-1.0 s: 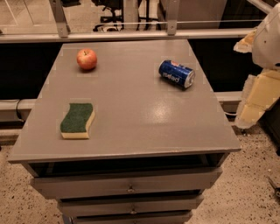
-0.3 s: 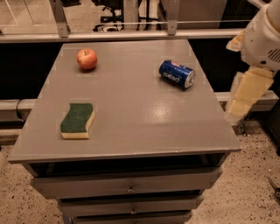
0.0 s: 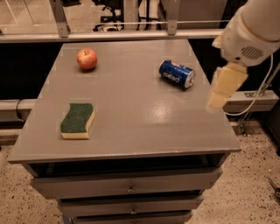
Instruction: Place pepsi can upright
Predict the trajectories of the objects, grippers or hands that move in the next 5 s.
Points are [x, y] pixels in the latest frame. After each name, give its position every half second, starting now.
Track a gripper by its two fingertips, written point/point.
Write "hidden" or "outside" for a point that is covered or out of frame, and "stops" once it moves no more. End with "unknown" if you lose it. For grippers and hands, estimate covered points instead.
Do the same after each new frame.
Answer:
blue pepsi can: [177, 74] [177, 74] [177, 74] [177, 74] [177, 74] [176, 71] [175, 64] [169, 50] [161, 33] [164, 28] [168, 33]
robot gripper: [211, 110]/[214, 45] [188, 99]/[197, 45] [171, 90]/[182, 49] [164, 89]/[176, 52] [157, 87]/[169, 56] [158, 83]/[169, 58] [158, 70]/[167, 54] [151, 54]/[159, 38] [143, 35]/[150, 19] [147, 25]/[152, 9] [157, 29]/[163, 10]

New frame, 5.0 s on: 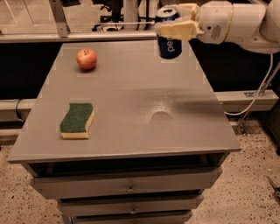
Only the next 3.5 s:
blue pepsi can: [168, 33] [165, 48] [161, 59] [161, 68] [161, 76] [162, 81] stops
robot gripper: [157, 29]/[163, 10] [155, 44]/[160, 26] [153, 56]/[158, 39] [153, 66]/[158, 48] [154, 74]/[158, 56] [158, 86]/[160, 59] [167, 99]/[164, 54] [192, 94]/[184, 44]

